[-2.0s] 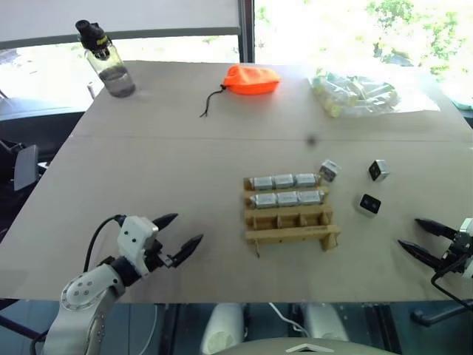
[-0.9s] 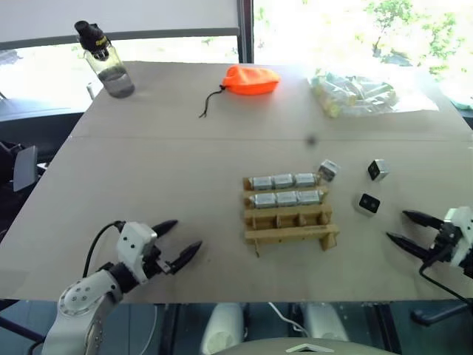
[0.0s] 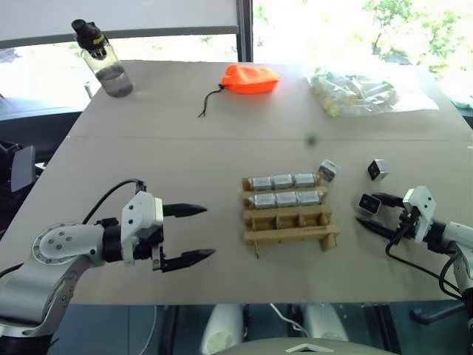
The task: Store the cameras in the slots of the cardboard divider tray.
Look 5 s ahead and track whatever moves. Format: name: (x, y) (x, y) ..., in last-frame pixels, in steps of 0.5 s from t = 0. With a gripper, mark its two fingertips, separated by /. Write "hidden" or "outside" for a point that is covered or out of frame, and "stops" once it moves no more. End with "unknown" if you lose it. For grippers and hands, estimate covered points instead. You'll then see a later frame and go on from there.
small black and silver cube camera: (370, 205) (370, 205) (369, 205) (323, 201) (277, 197) (263, 195) (265, 195) (270, 205) (266, 212) (267, 217) (266, 220)
left gripper: (208, 209)/(216, 251) (214, 205)/(218, 251) (214, 201)/(220, 247) (236, 191)/(243, 229) (258, 181)/(267, 211) (263, 180)/(272, 208) (266, 187)/(271, 196) (269, 195)/(273, 209) (265, 201)/(269, 215) (266, 210)/(274, 224) (264, 207)/(273, 224)
right gripper: (371, 195)/(356, 217) (371, 195)/(356, 217) (372, 197)/(358, 212) (321, 191)/(316, 209) (271, 186)/(273, 205) (258, 183)/(262, 202) (259, 182)/(263, 203) (320, 175)/(312, 216) (375, 215)/(375, 251) (368, 213)/(370, 252) (370, 207)/(370, 244)

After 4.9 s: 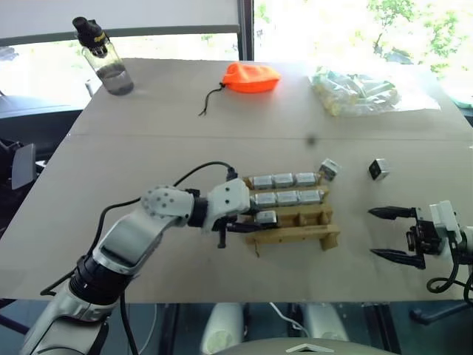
small black and silver cube camera: (378, 170) (378, 170) (378, 170) (378, 170) (379, 170) (376, 169) (351, 184) (317, 211) (303, 215) (291, 217) (291, 219)
left gripper: (266, 211)/(275, 226) (257, 194)/(266, 218) (249, 176)/(257, 210) (242, 163)/(250, 206) (239, 166)/(246, 209) (235, 165)/(243, 207) (237, 160)/(244, 202) (241, 167)/(244, 211) (236, 178)/(236, 223) (231, 187)/(229, 234) (231, 184)/(230, 231)
right gripper: (367, 211)/(370, 250) (380, 194)/(370, 222) (392, 177)/(370, 194) (401, 164)/(370, 172) (393, 166)/(366, 172) (386, 167)/(366, 170) (356, 178)/(338, 187) (318, 201)/(308, 217) (304, 204)/(297, 221) (293, 206)/(288, 224) (312, 185)/(303, 203)

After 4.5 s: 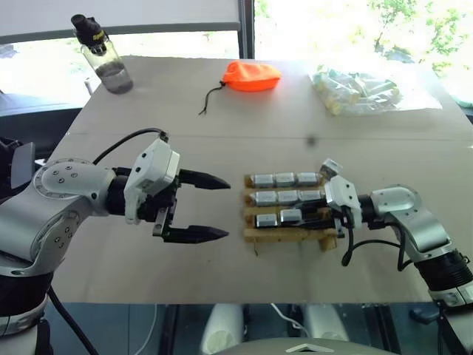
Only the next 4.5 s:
small silver cube camera: (329, 170) (329, 170) (330, 169) (330, 168) (334, 166) (335, 175) (323, 202) (316, 218) stops
left gripper: (231, 187)/(229, 234) (231, 184)/(230, 231) (231, 182)/(231, 228) (231, 181)/(231, 226) (231, 179)/(231, 225) (233, 178)/(233, 225) (237, 177)/(236, 224) (238, 178)/(238, 225) (233, 180)/(235, 224) (218, 184)/(226, 221)
right gripper: (293, 206)/(288, 224) (312, 185)/(303, 203) (331, 164)/(317, 183) (341, 156)/(325, 174) (342, 158)/(330, 171) (340, 167)/(332, 180) (328, 193)/(327, 209) (321, 207)/(325, 227) (328, 204)/(334, 234) (345, 197)/(349, 234)

